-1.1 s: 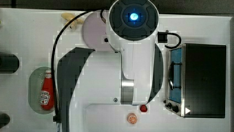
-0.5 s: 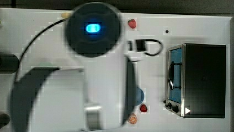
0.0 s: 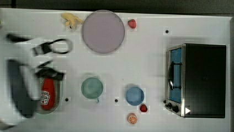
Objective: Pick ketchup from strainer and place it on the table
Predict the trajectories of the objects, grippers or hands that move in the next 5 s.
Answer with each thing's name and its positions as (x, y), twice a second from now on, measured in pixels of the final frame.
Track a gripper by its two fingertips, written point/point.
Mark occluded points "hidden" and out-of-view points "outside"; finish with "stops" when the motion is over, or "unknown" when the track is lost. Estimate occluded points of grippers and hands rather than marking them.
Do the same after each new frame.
red ketchup bottle: (48, 91) (48, 91) (48, 91) (48, 91) (48, 91) (48, 91) (51, 79) (54, 65) (58, 50) hidden hidden
gripper: (60, 75)/(36, 68) (27, 98)/(5, 98) (38, 94)/(19, 94) (50, 95)/(33, 94) (52, 95)/(36, 93) (53, 94)/(42, 93) (51, 95)/(40, 93) (32, 83)/(18, 80) (55, 60)/(41, 56) (122, 50)/(110, 44) (155, 71)/(145, 64)

